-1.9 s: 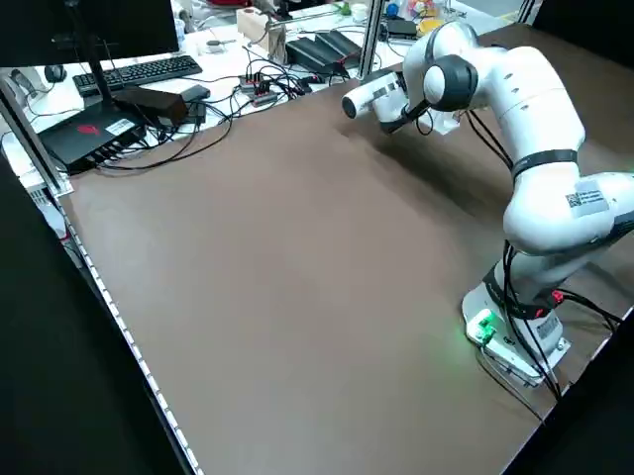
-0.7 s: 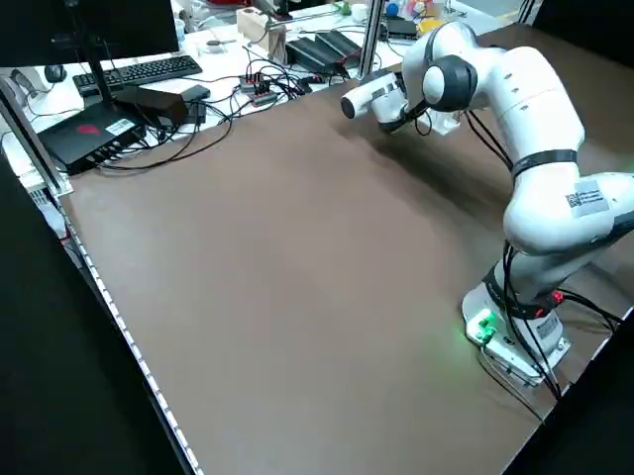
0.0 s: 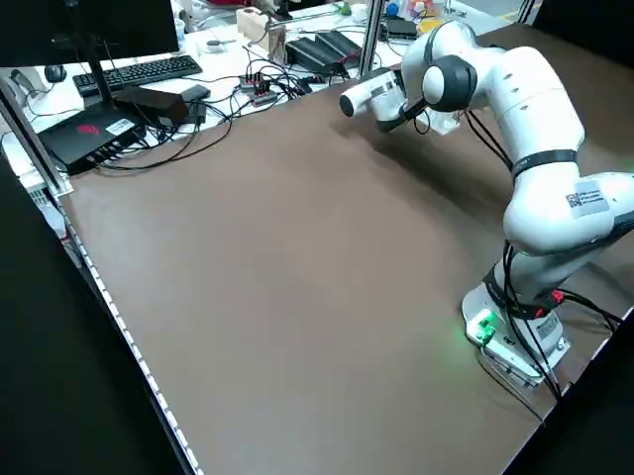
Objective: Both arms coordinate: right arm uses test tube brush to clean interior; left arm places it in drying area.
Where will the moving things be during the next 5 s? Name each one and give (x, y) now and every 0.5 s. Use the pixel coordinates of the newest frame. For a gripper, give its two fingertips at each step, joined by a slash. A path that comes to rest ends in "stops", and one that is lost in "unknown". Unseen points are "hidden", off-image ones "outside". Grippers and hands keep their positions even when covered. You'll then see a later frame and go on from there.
black robot gripper: (410, 65)/(417, 69) (410, 65)/(417, 69) (410, 65)/(417, 69) (410, 65)/(417, 69) (409, 65)/(416, 69) (409, 64)/(416, 68) (409, 64)/(416, 68) (409, 66)/(417, 70) (406, 67)/(419, 74) (401, 67)/(418, 77) (387, 63)/(404, 74)

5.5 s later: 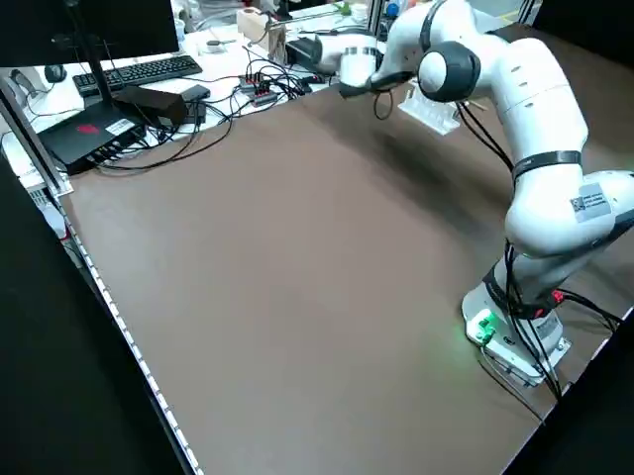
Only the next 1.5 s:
black robot gripper: (374, 60)/(391, 71) (338, 71)/(359, 78) outside outside

